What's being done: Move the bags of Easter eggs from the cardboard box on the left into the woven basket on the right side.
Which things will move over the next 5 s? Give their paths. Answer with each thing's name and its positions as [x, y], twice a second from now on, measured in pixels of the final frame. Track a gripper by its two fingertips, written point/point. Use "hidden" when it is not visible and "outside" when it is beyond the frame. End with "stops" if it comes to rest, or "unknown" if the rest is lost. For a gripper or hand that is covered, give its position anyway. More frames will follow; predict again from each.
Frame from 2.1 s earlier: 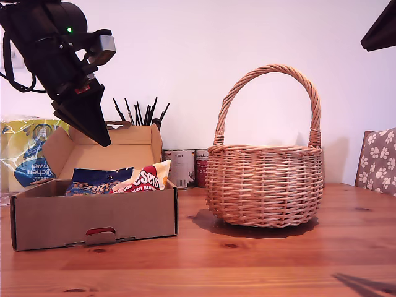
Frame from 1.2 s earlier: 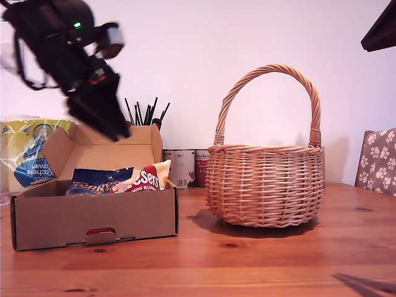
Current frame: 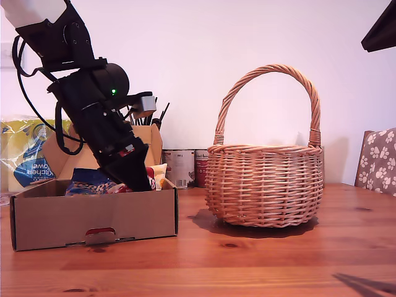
red Maltesers bag: [129, 198] [126, 189] [180, 107] [244, 92] [257, 130] [257, 176] stops
robot's left gripper: [140, 200]/[150, 203] [141, 195]/[145, 196] [180, 82]/[185, 79] [249, 60]/[255, 58] [265, 102]/[282, 105] [249, 103]/[263, 104] [178, 109]/[179, 109] [129, 152]/[129, 152] [103, 157]/[116, 155] [53, 163]/[87, 156] [56, 162]/[96, 153]
robot's right gripper: [362, 50]/[363, 51] [362, 50]/[363, 51] [362, 50]/[363, 51] [392, 35]/[393, 36] outside outside outside [384, 41]/[385, 41] [383, 40]/[384, 40] [382, 39]/[383, 40] [379, 38]/[380, 39]

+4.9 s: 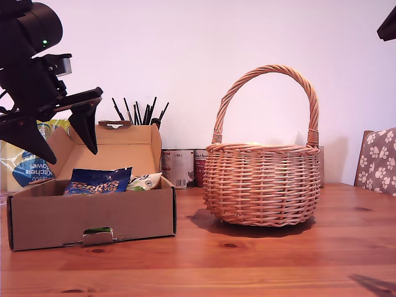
blue Terry's mini eggs bag: [97, 196] [97, 196] [98, 196] [99, 199] [100, 198] [106, 190] [111, 168] [120, 147] [162, 113] [235, 71] [255, 93]
robot's left gripper: [56, 162]/[95, 153] [59, 175]/[102, 169] [59, 194]/[103, 189] [70, 216]/[114, 208] [91, 215]/[107, 211] [100, 195]/[108, 193] [105, 176]/[108, 175] [113, 141]/[114, 140] [156, 112]/[156, 111] [227, 62]/[228, 62] [250, 78]/[251, 78]
robot's right gripper: [380, 39]/[381, 39] [379, 38]/[380, 39] [379, 38]/[380, 38] [375, 28]/[376, 29] stops

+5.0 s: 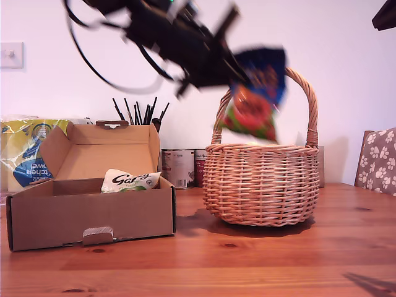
blue Terry's mini eggs bag: [255, 93] [261, 108] [262, 134] [262, 145] stops
white Galaxy eggs bag: [128, 194] [128, 194] [128, 194] [128, 194] [128, 194] [128, 194] [128, 194] [131, 195] [133, 194] [135, 189] [150, 118]
robot's left gripper: [250, 78]/[251, 78] [257, 103]/[258, 101] [247, 116]/[261, 105] [191, 97]/[192, 96] [133, 116]/[133, 116] [121, 114]/[136, 110] [101, 172]/[139, 166] [104, 205]/[144, 198] [118, 203]/[143, 197] [128, 202]/[138, 200] [130, 117]/[137, 112]
robot's right gripper: [375, 28]/[376, 28] [375, 27]/[376, 28] [375, 27]/[375, 28] [375, 27]/[375, 28] [347, 9]/[348, 10] [344, 9]/[344, 10] stops

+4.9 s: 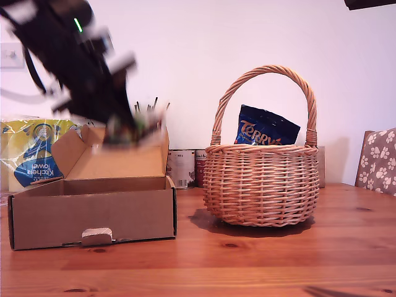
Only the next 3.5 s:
blue Terry's mini eggs bag: [262, 145] [262, 145] [264, 148] [265, 151] [266, 154] stops
white Galaxy eggs bag: [134, 129] [213, 75] [251, 103] [254, 120] [258, 137] [259, 140] stops
robot's left gripper: [125, 138]/[133, 134] [201, 78]/[207, 71] [241, 104]/[249, 100] [246, 135]/[257, 131] [223, 106]/[246, 99] [186, 57]/[187, 57] [72, 43]/[72, 43] outside
robot's right gripper: [343, 7]/[344, 8] [359, 22]/[360, 22] outside outside outside outside outside outside

